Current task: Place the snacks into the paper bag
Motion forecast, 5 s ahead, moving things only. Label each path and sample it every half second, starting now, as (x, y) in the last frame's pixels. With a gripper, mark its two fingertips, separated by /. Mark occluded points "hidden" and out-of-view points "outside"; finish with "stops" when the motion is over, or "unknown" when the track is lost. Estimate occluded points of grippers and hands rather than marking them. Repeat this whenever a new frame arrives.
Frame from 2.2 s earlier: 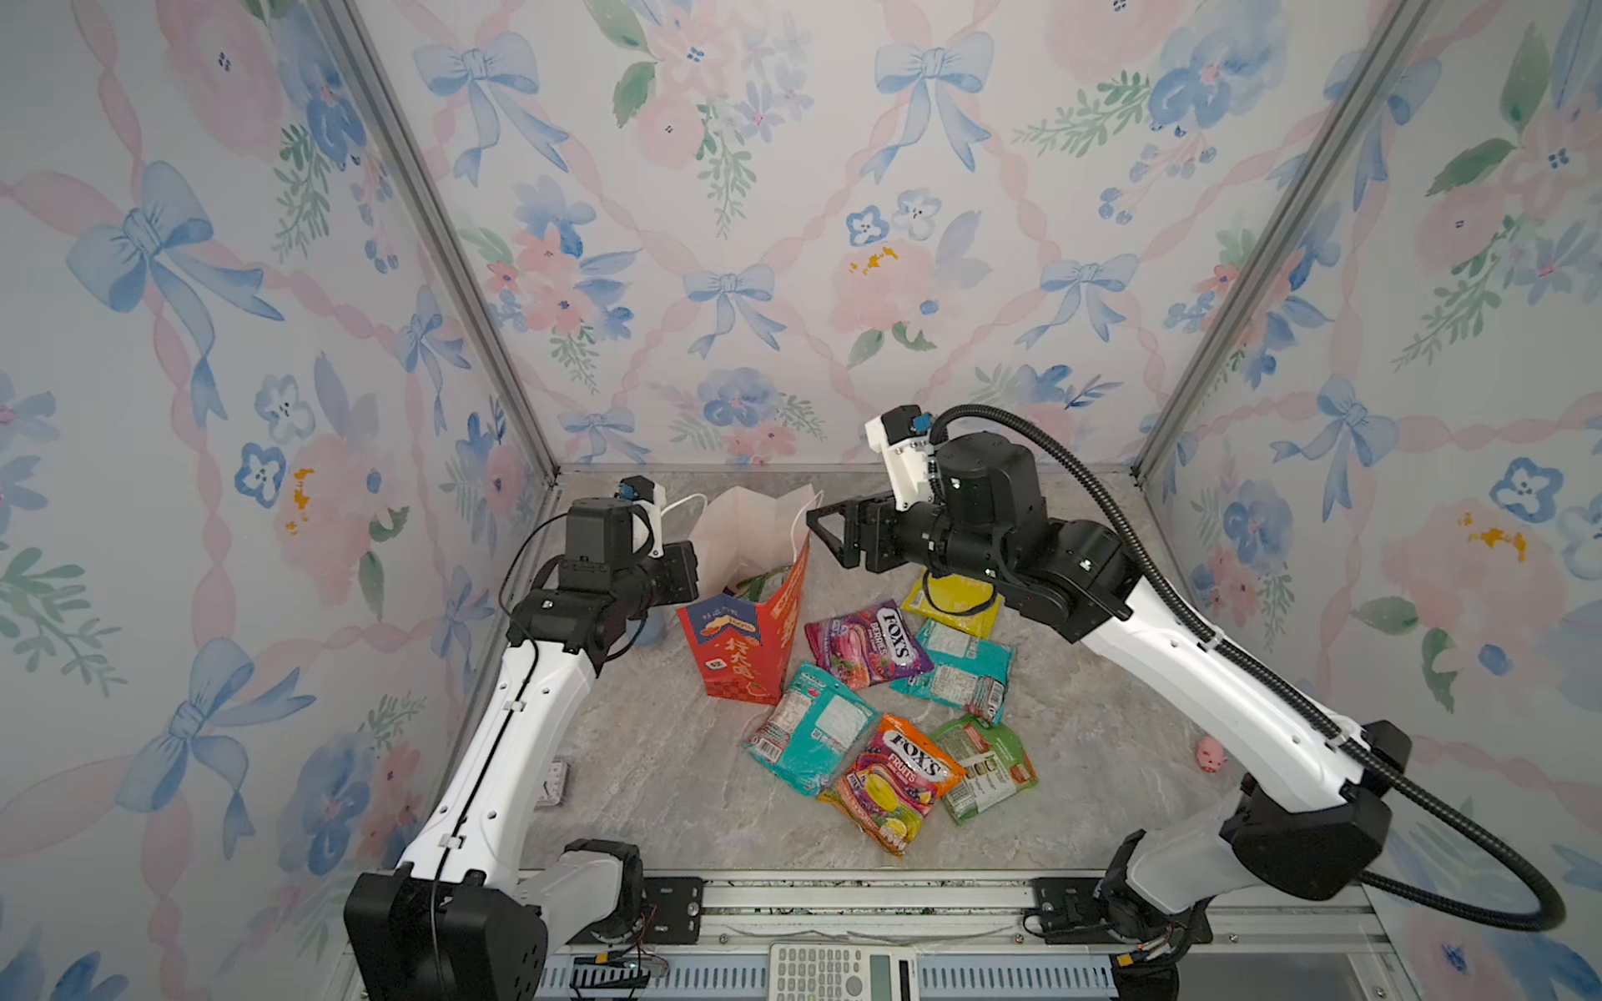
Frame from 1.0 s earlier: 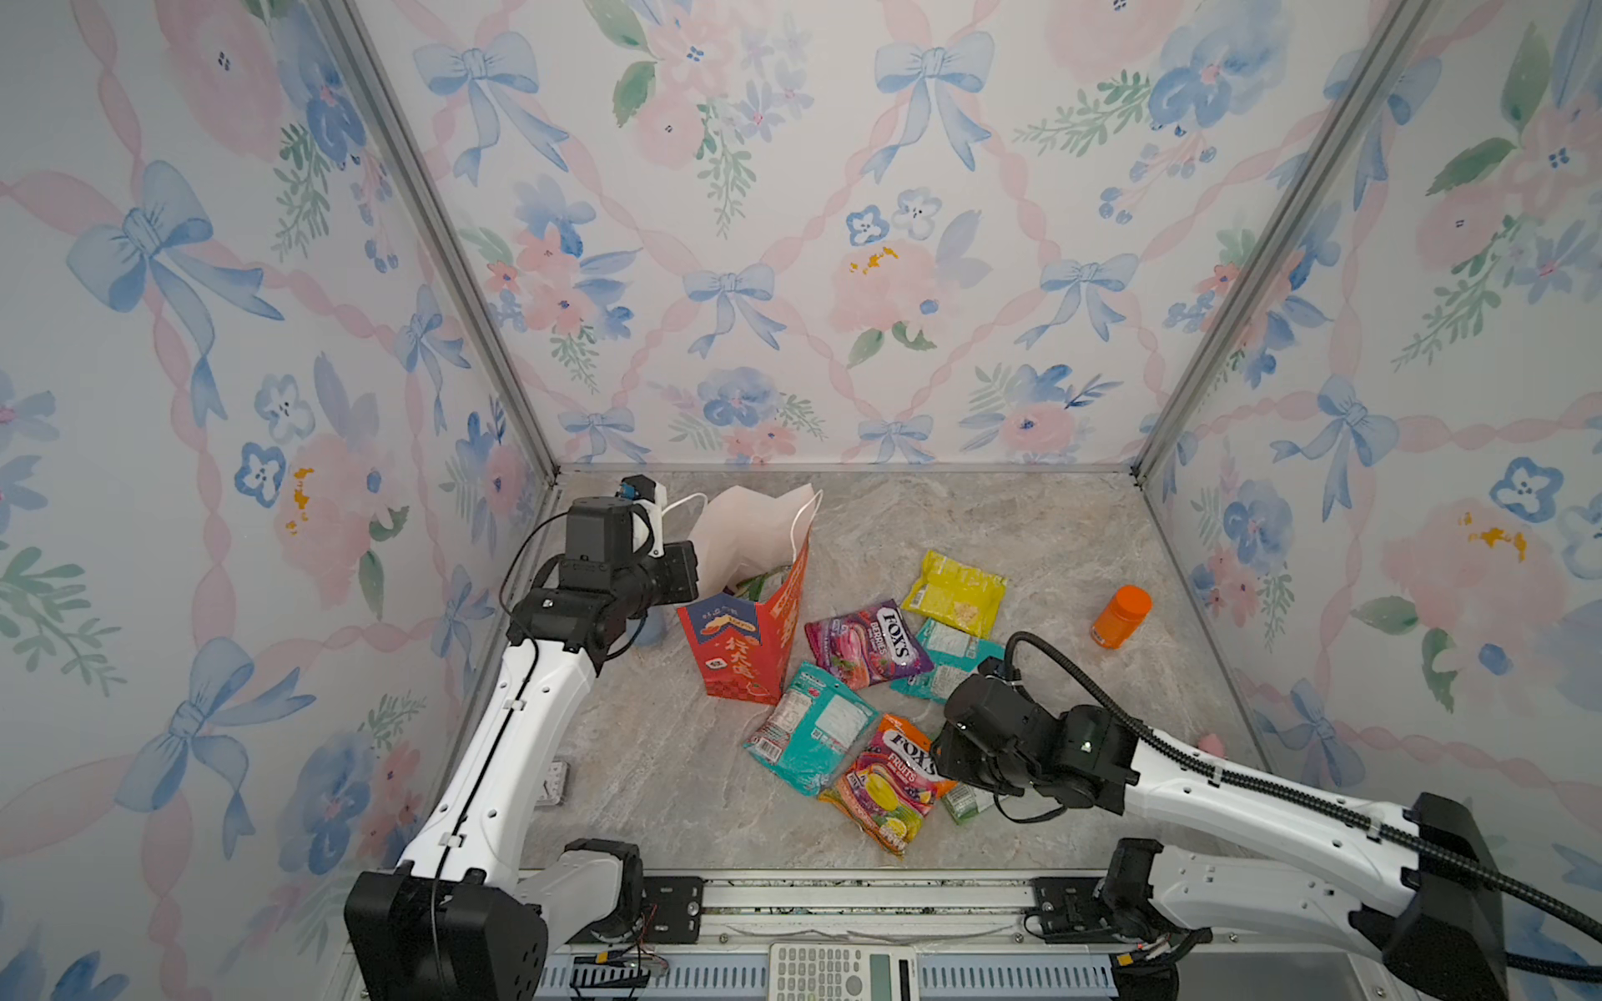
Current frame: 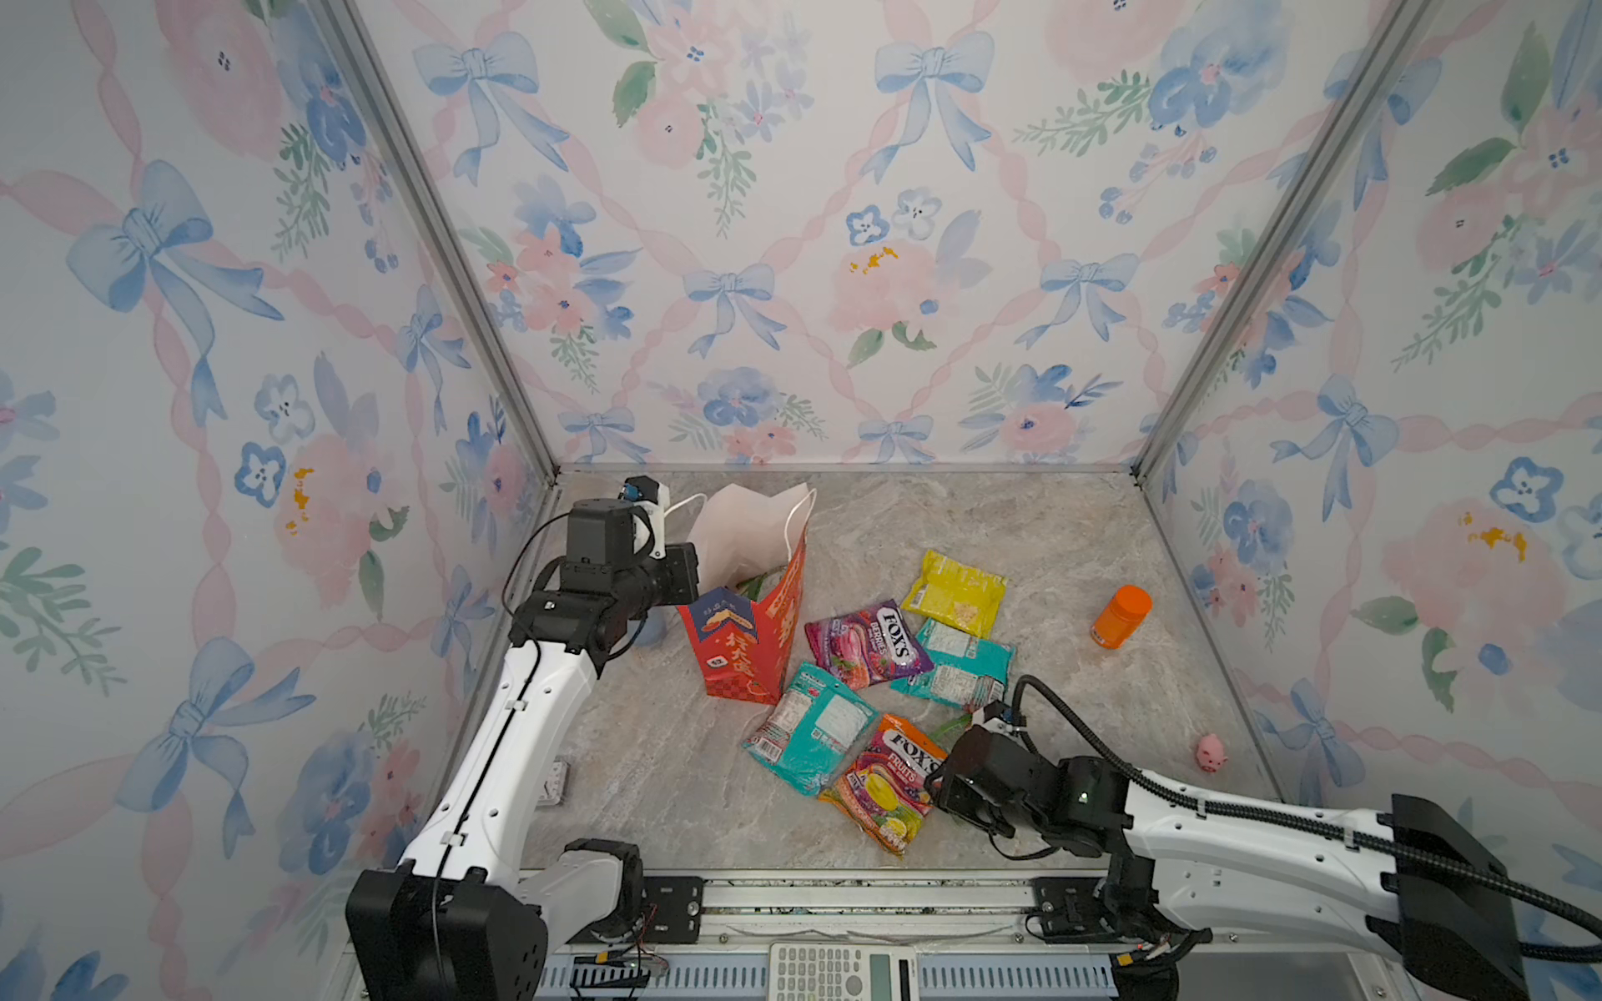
orange Fox's candy packet: (891, 781) (888, 779) (892, 763) (903, 729) (917, 652) (907, 537) (886, 462) (848, 406) (779, 401) (755, 459) (777, 481)
robot's right gripper: (926, 782)/(950, 795) (921, 775)/(940, 786) (923, 771)/(924, 771) (920, 710)/(922, 710) (935, 637)/(936, 638) (920, 523)/(921, 523) (902, 442)/(903, 442) (861, 391)/(862, 391) (786, 391)/(787, 391) (762, 452)/(763, 452) (789, 464)/(790, 463)

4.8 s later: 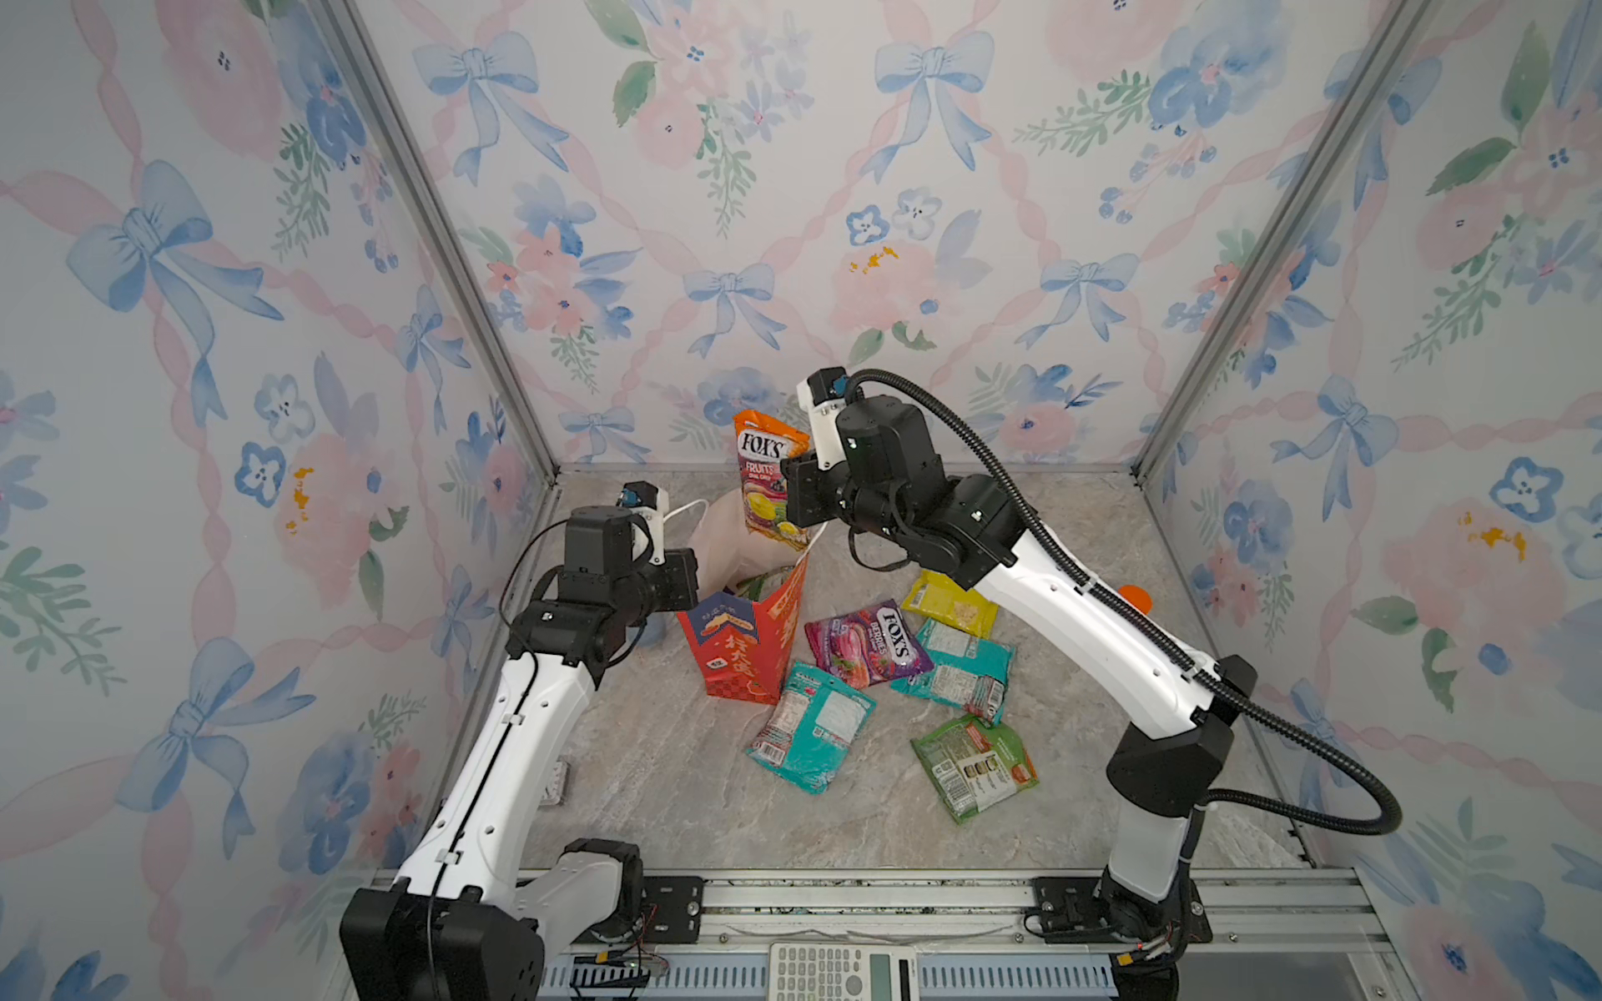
orange Fox's candy packet: (773, 475) (779, 491) (761, 515) (745, 537) (740, 547) (734, 557) (731, 566) (732, 575) (733, 583) (746, 595) (756, 591)
robot's right gripper: (782, 466)/(783, 465) (789, 483)/(790, 483) (769, 498)/(771, 497) (747, 516)/(749, 516) (737, 521)/(738, 520) (722, 532)/(723, 532) (741, 555)/(742, 554) (744, 567)/(745, 566) (734, 587)/(766, 559) (744, 571)/(782, 540) (789, 564)/(828, 545)

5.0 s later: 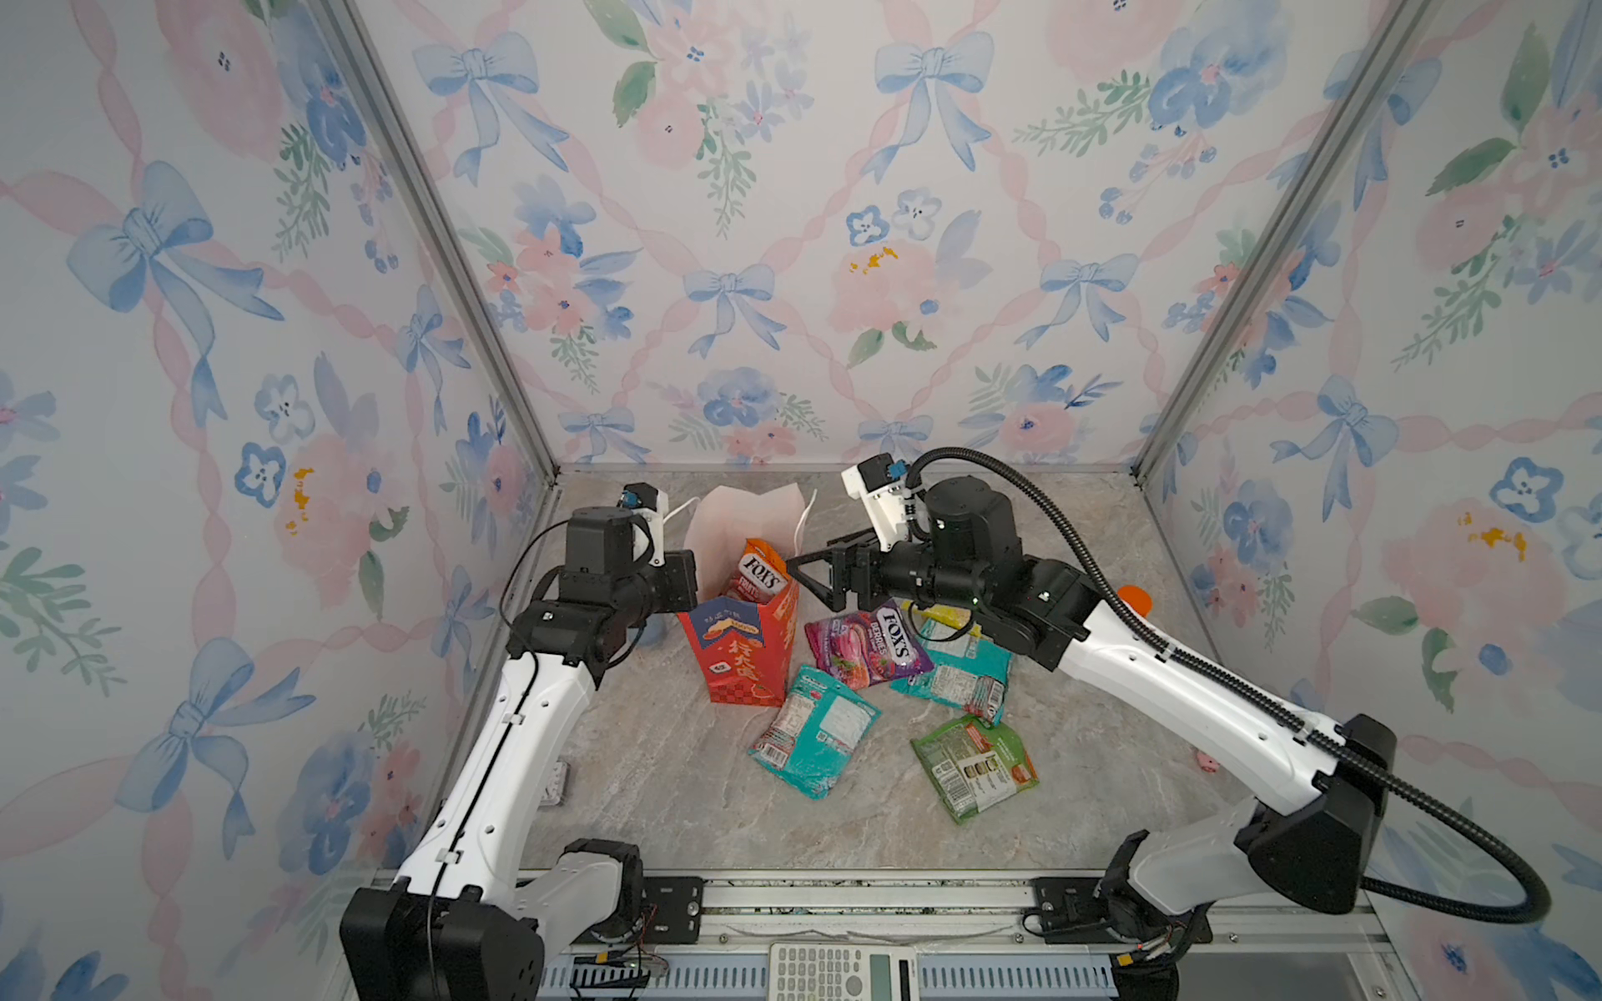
teal candy packet: (816, 731) (816, 731) (816, 731) (816, 731) (816, 731) (812, 729) (811, 728) (824, 722) (848, 696) (875, 629) (895, 541)
robot's right gripper: (789, 564)/(828, 545) (892, 588)/(931, 589) (904, 678)/(936, 688) (858, 714)/(888, 727) (839, 727)/(865, 742) (837, 727)/(848, 734) (839, 727)/(844, 730) (852, 718)/(856, 721) (871, 688)/(876, 690) (908, 634)/(914, 635) (925, 534)/(931, 536)

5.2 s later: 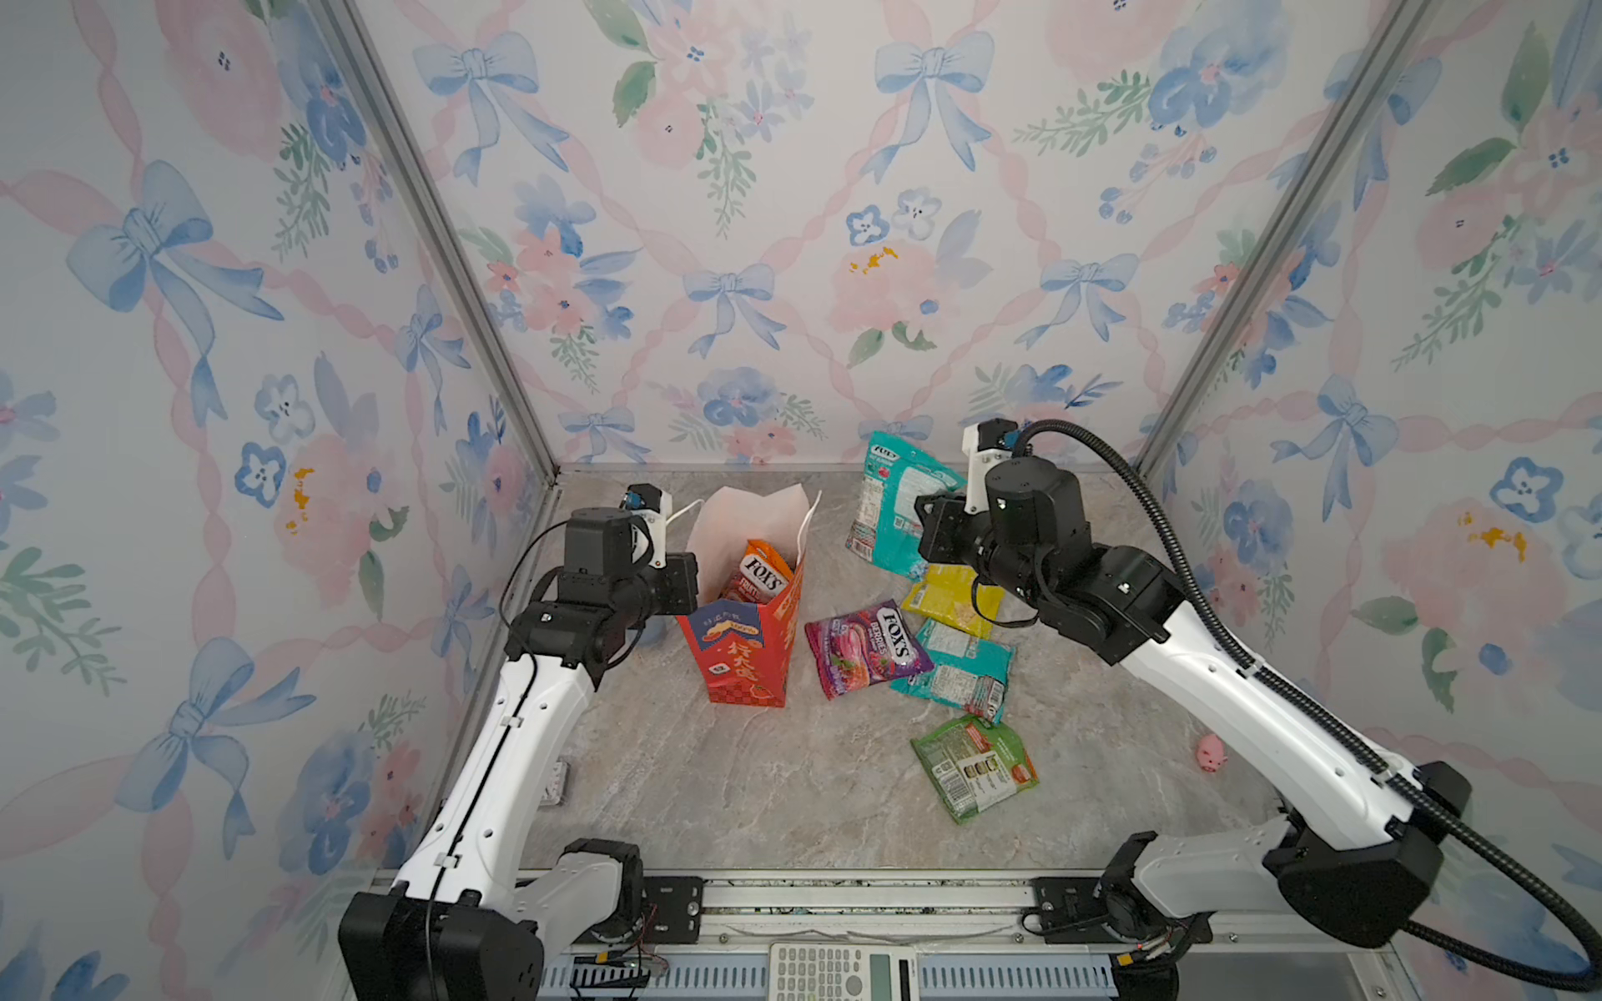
teal candy packet: (904, 506) (889, 425) (821, 380) (765, 435) (771, 478) (771, 482) (753, 493) (744, 500) (734, 502) (737, 507) (753, 526)
robot's right gripper: (920, 501)/(926, 502) (905, 425)/(912, 426) (835, 381)/(841, 380) (778, 425)/(785, 423) (784, 472)/(790, 470) (783, 473)/(790, 472) (760, 488)/(766, 487) (755, 490)/(761, 489) (735, 496)/(740, 495) (735, 499)/(740, 498) (757, 516)/(762, 515)

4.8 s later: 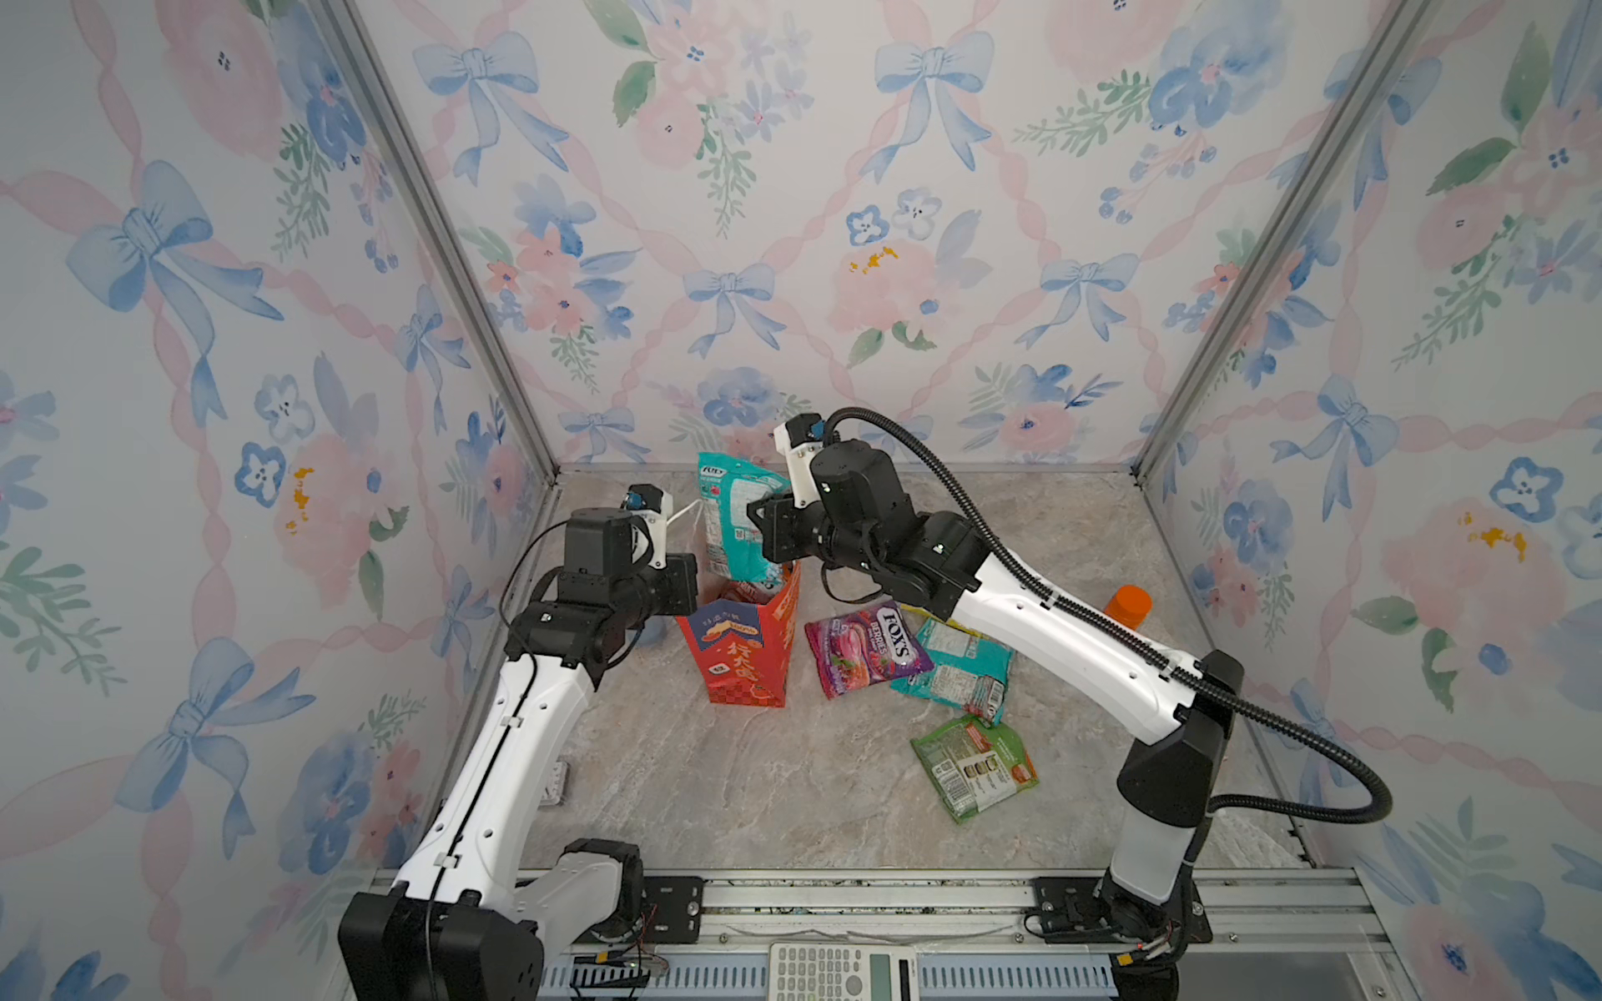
teal candy packet: (748, 521) (761, 538) (761, 543) (759, 549) (753, 552) (749, 558) (744, 588) (742, 606) stops
robot's right gripper: (748, 509)/(754, 508) (766, 525)/(772, 525) (766, 529)/(771, 529) (770, 539)/(775, 539) (765, 543)/(770, 544) (763, 553)/(768, 554) (748, 547)/(784, 549) (747, 537)/(791, 537) (780, 529)/(824, 526) (899, 584)/(936, 589) (983, 664)/(1016, 677)

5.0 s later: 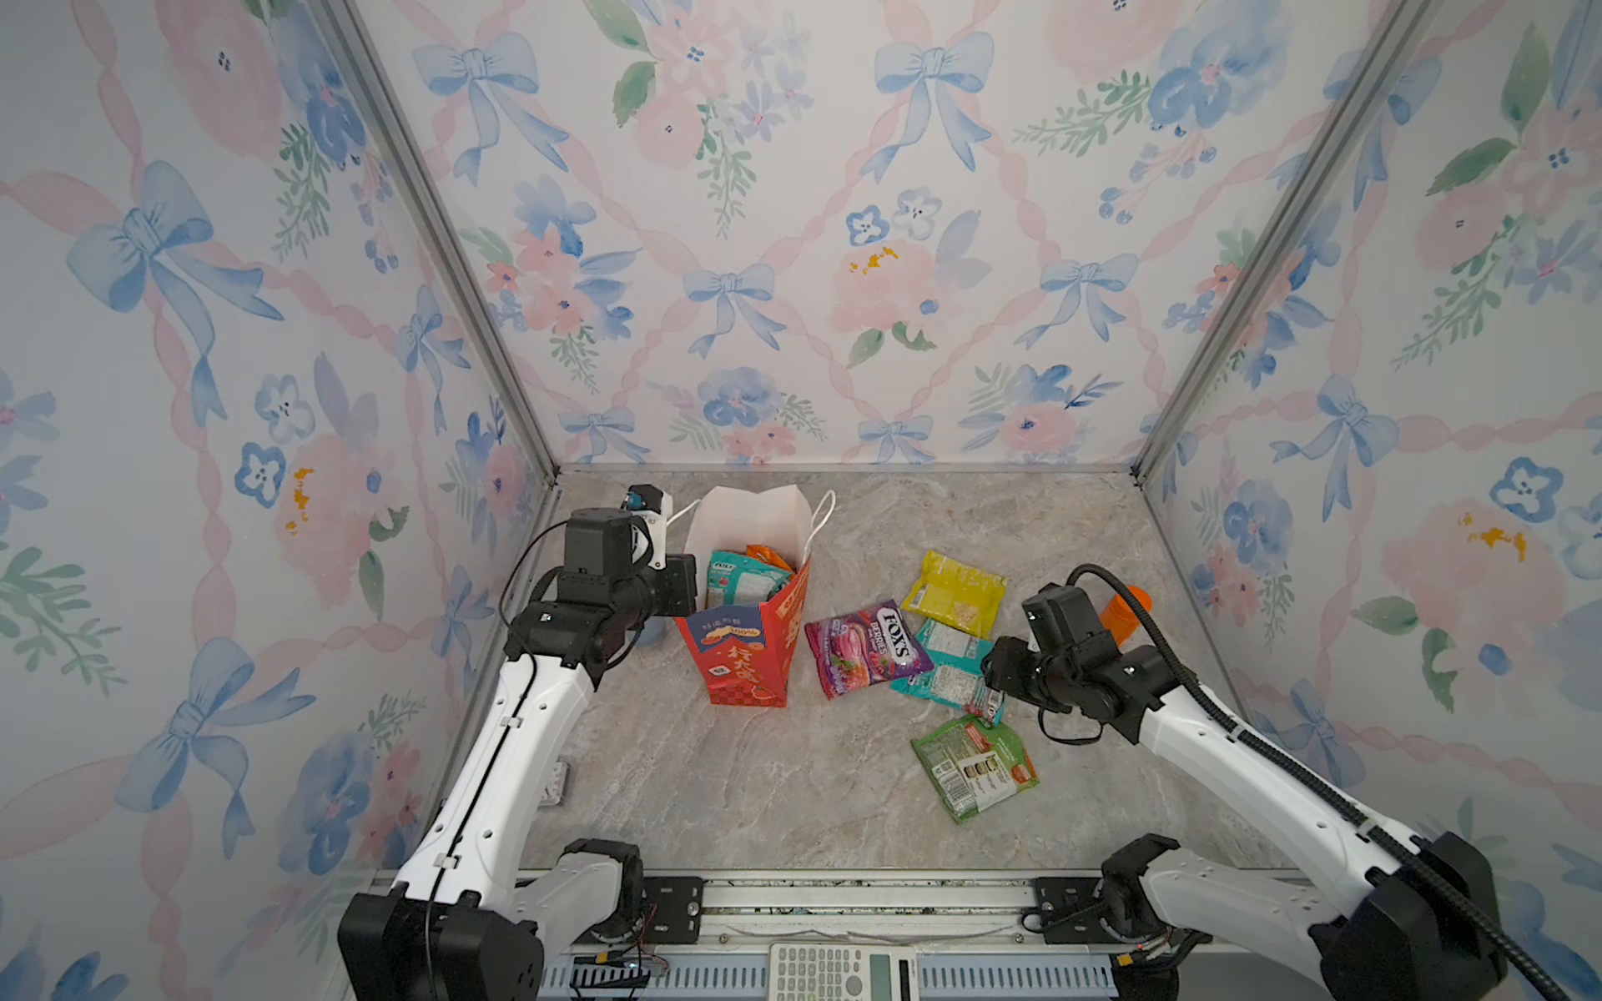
teal candy packet: (956, 668) (956, 668) (954, 668) (963, 656) (973, 643) (979, 623) (979, 591) (939, 538) (889, 460) (821, 423) (789, 462)
robot's right gripper: (983, 664)/(1016, 677) (1002, 673)/(1031, 688) (989, 673)/(1016, 687) (987, 678)/(1004, 688) (997, 664)/(998, 665) (985, 619)/(986, 620) (992, 587)/(994, 587) (958, 533)/(959, 533) (916, 453)/(918, 453) (852, 409)/(853, 409) (802, 444)/(803, 443)

